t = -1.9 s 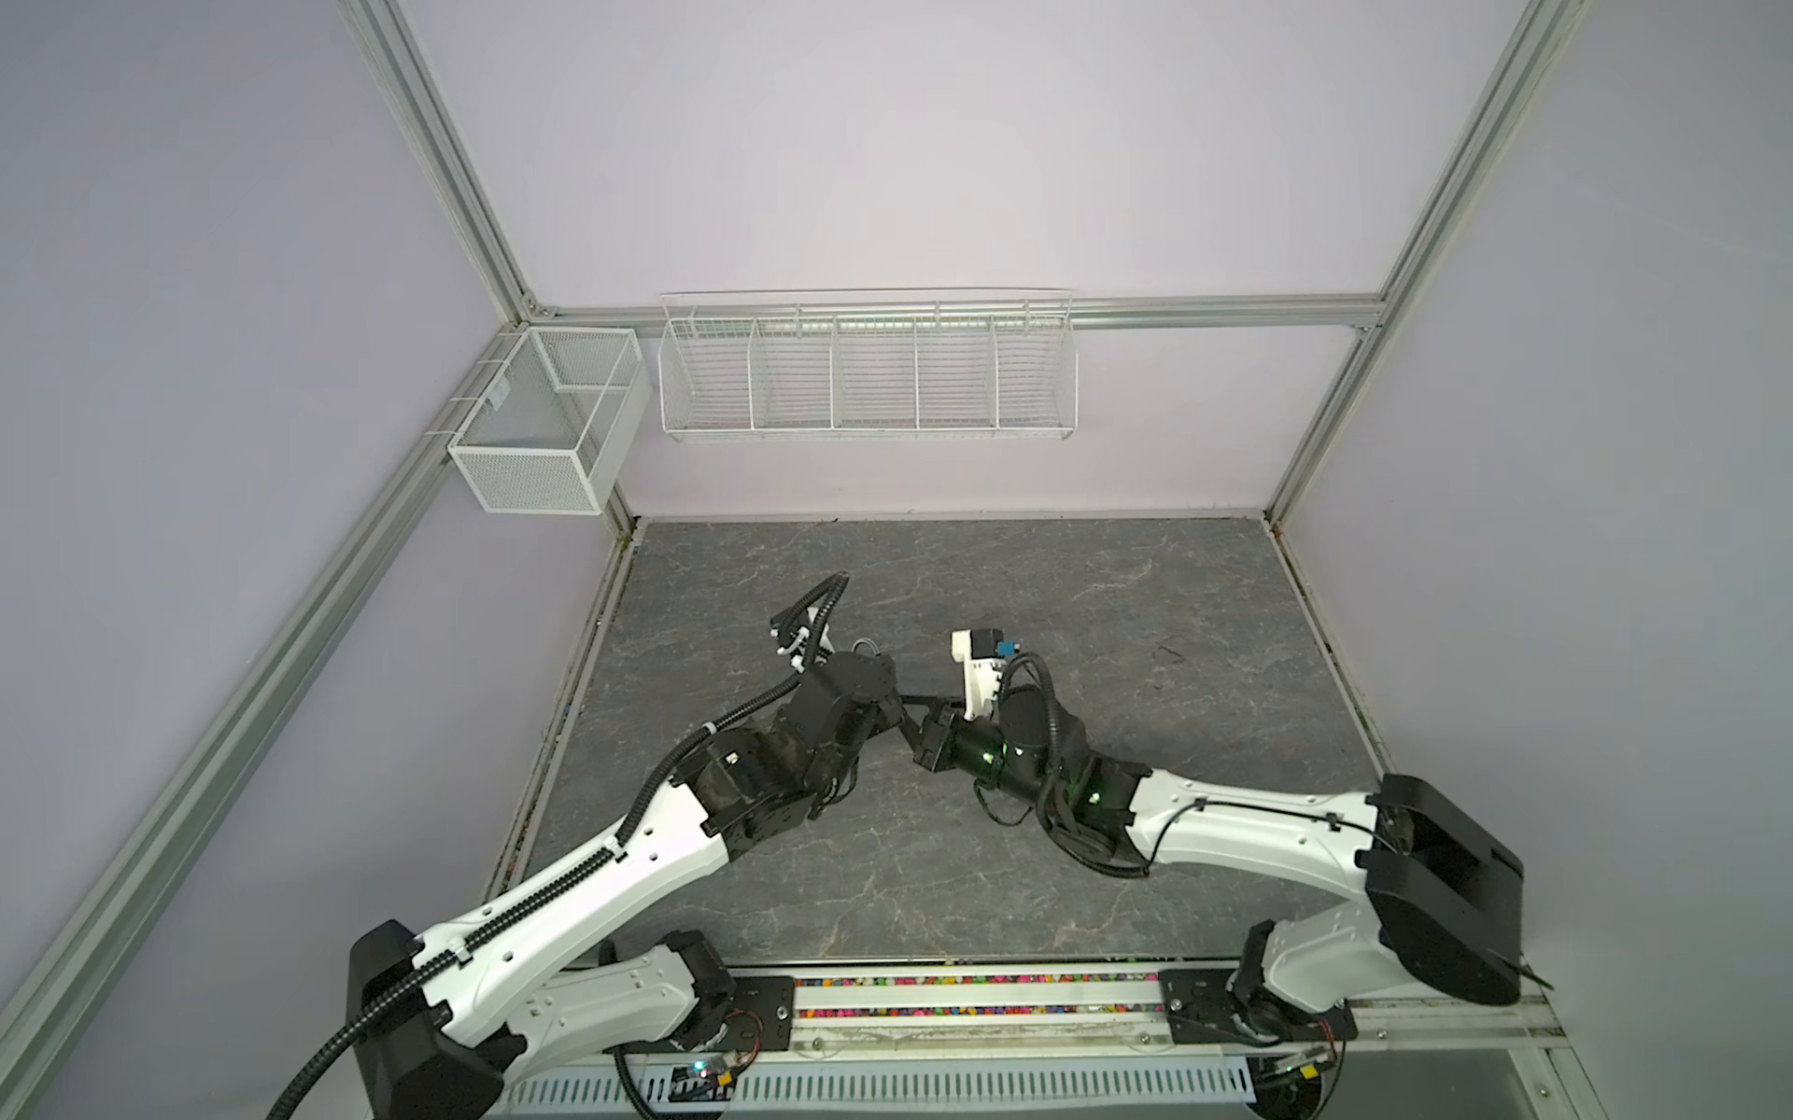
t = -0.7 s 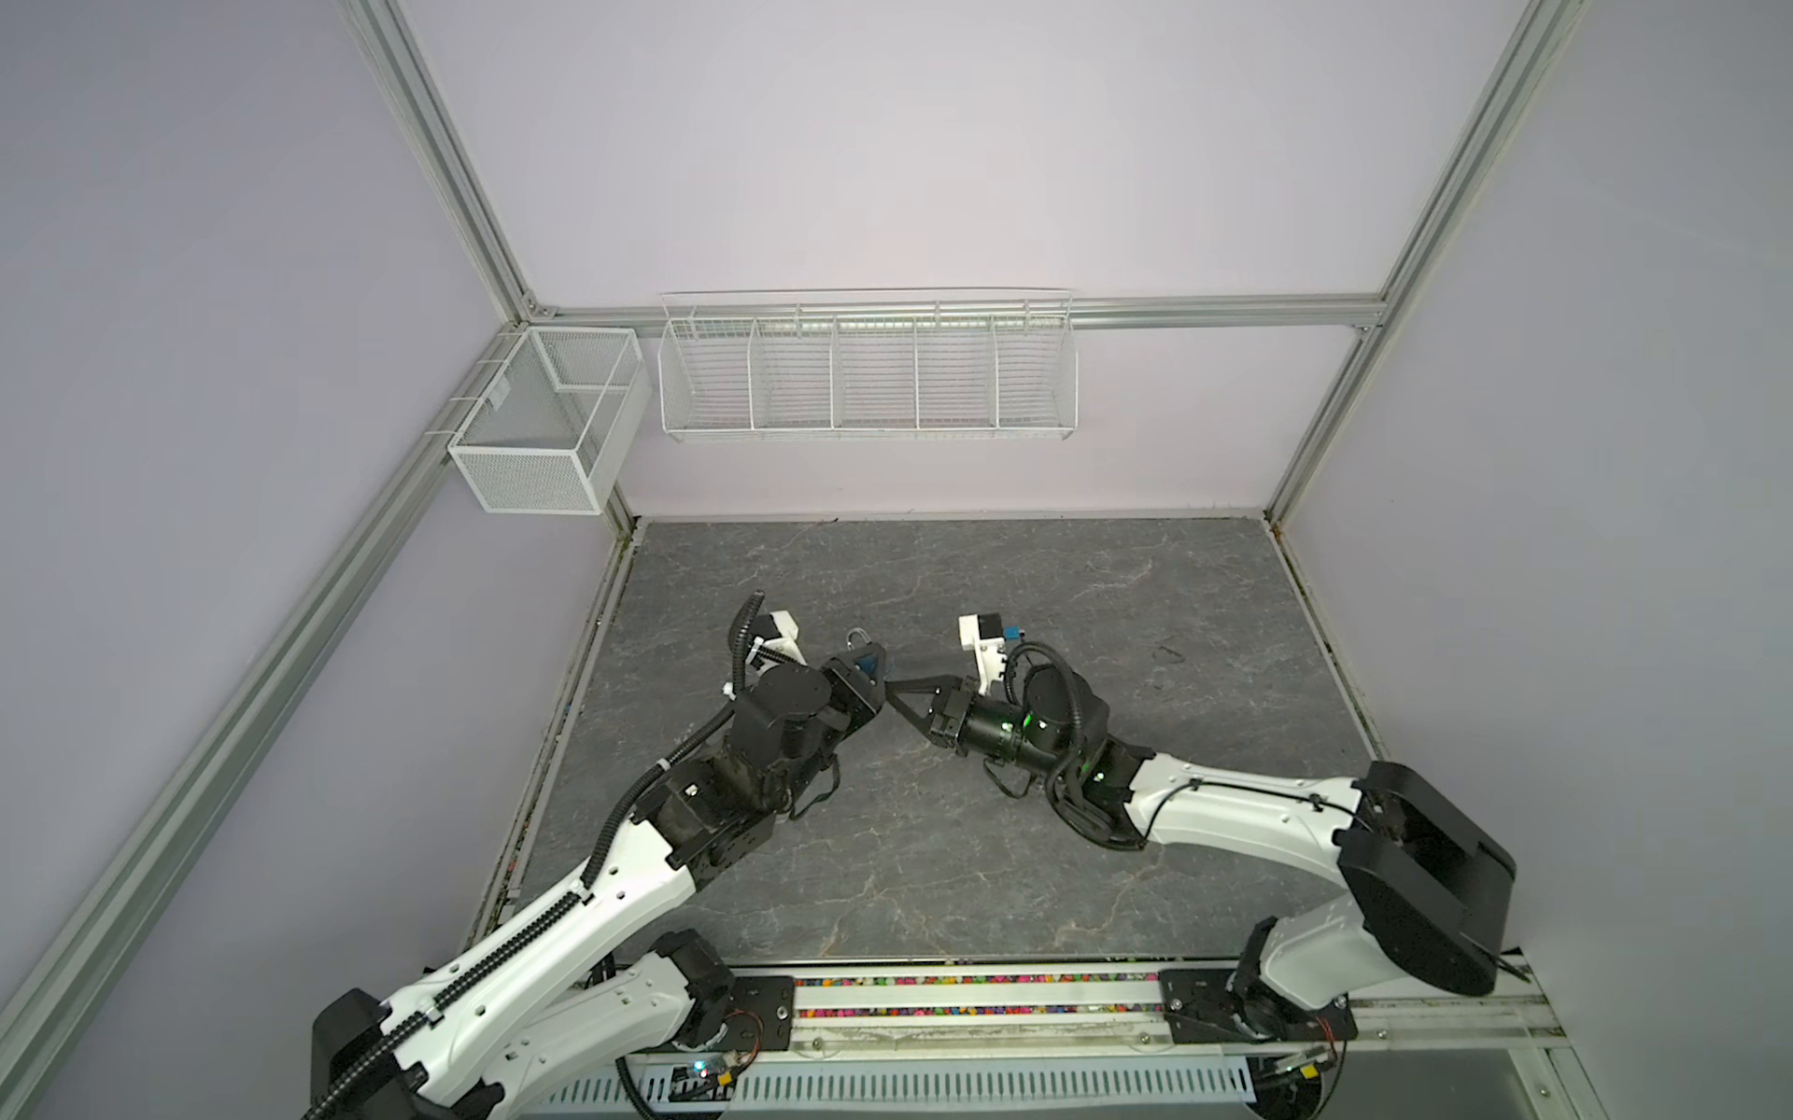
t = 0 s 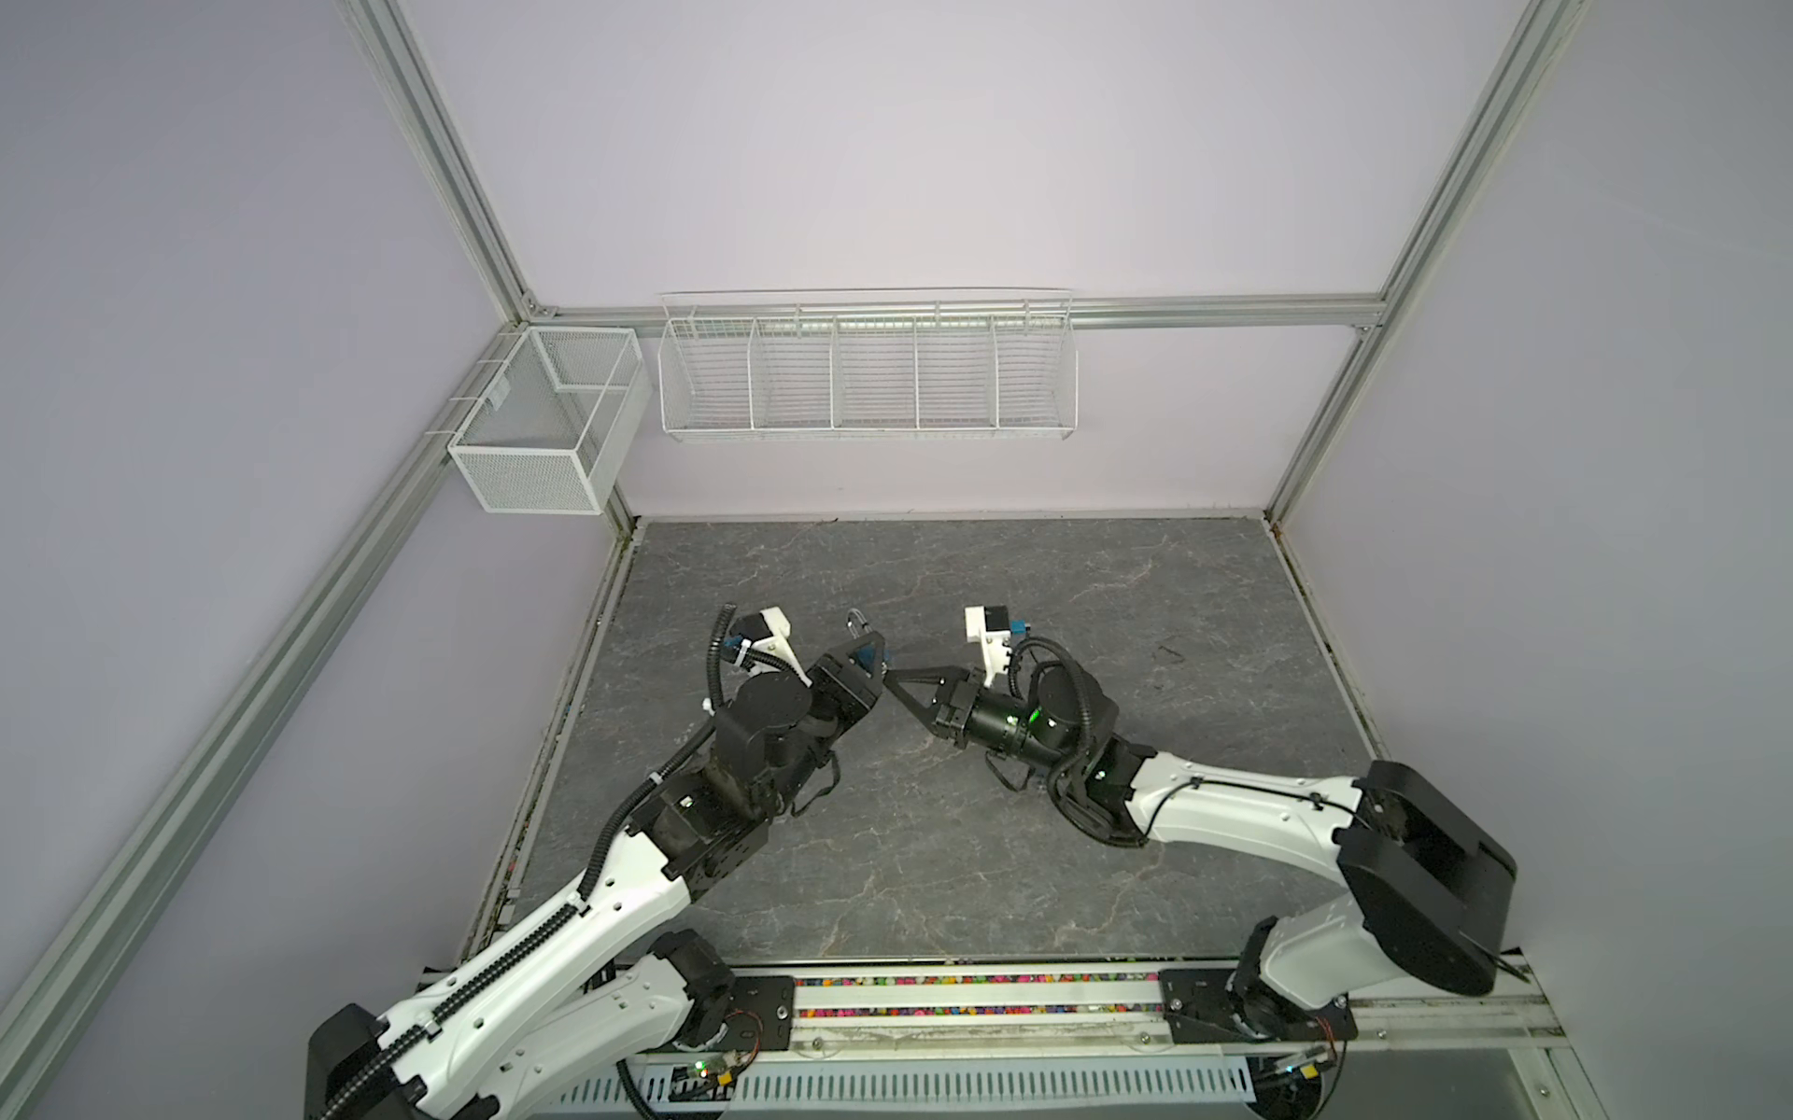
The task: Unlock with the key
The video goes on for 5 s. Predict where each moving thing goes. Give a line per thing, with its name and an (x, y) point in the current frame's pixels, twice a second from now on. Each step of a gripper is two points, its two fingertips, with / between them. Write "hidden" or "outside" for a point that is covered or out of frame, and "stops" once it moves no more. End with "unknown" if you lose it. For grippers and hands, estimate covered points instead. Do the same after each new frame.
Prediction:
large blue padlock with key: (866, 644) (863, 644) (866, 664) (876, 684) (904, 698) stops
robot's left gripper: (865, 656)/(880, 642) (853, 655)/(873, 643) (837, 651)/(862, 647) (867, 683)/(892, 693) (893, 696)/(918, 710) stops
robot's right gripper: (885, 676)/(885, 677) (877, 677)/(887, 678) (903, 678)/(940, 670) (911, 686)/(962, 659) (915, 665)/(975, 631) (909, 661)/(967, 622) (913, 661)/(968, 620) (925, 670)/(977, 630) (940, 656)/(994, 617) (917, 662)/(965, 626) (932, 685)/(972, 653)

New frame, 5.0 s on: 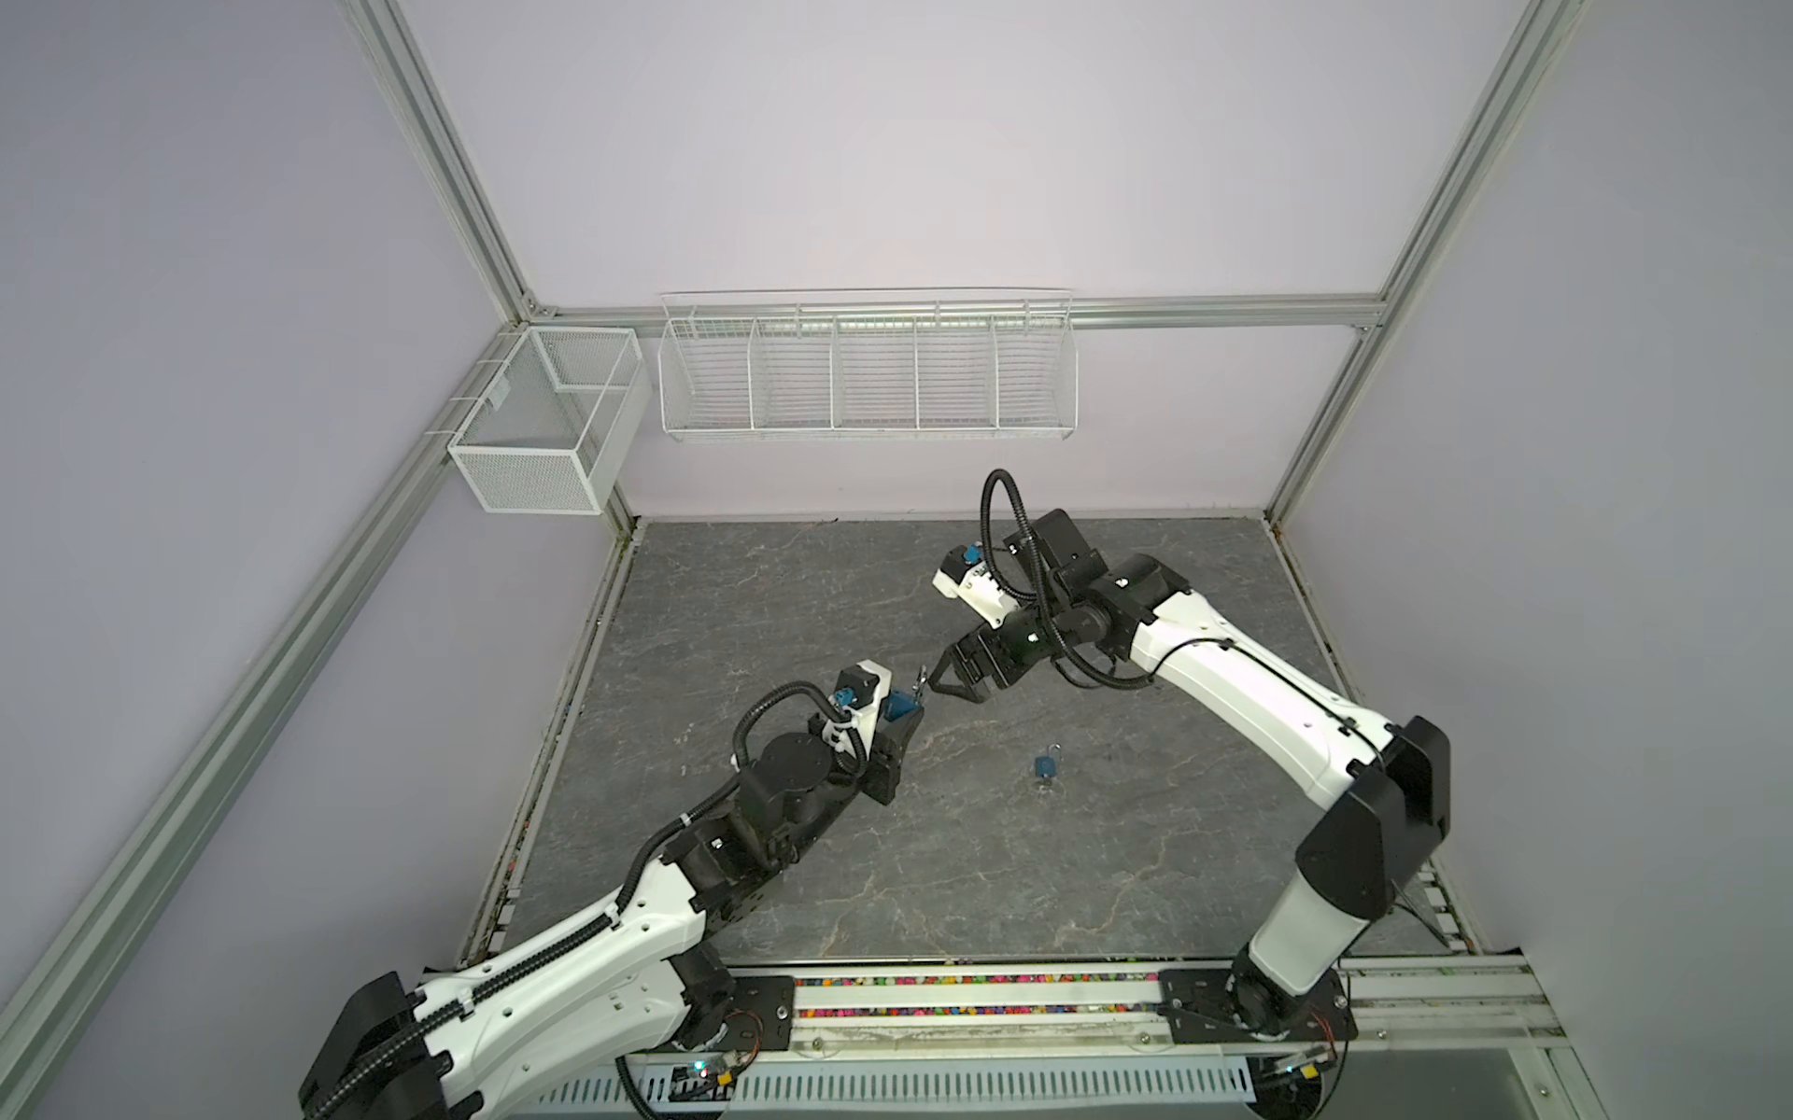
robot's left gripper: (893, 696)/(918, 710) (899, 700)/(923, 714) (899, 697)/(923, 712) (887, 690)/(912, 703) (876, 714)/(900, 716) (880, 717)/(904, 715) (881, 724)/(904, 721) (863, 723)/(915, 719) (690, 637)/(763, 606) (642, 713)/(712, 684) (660, 676)/(730, 654)
robot's right gripper: (932, 685)/(972, 653) (925, 646)/(969, 614) (926, 672)/(969, 639) (957, 678)/(1003, 644) (1009, 706)/(1066, 690) (1005, 712)/(1061, 704) (1004, 706)/(1059, 699) (1019, 697)/(1077, 691) (1203, 651)/(1270, 673) (1200, 667)/(1263, 681) (1166, 667)/(1225, 668)

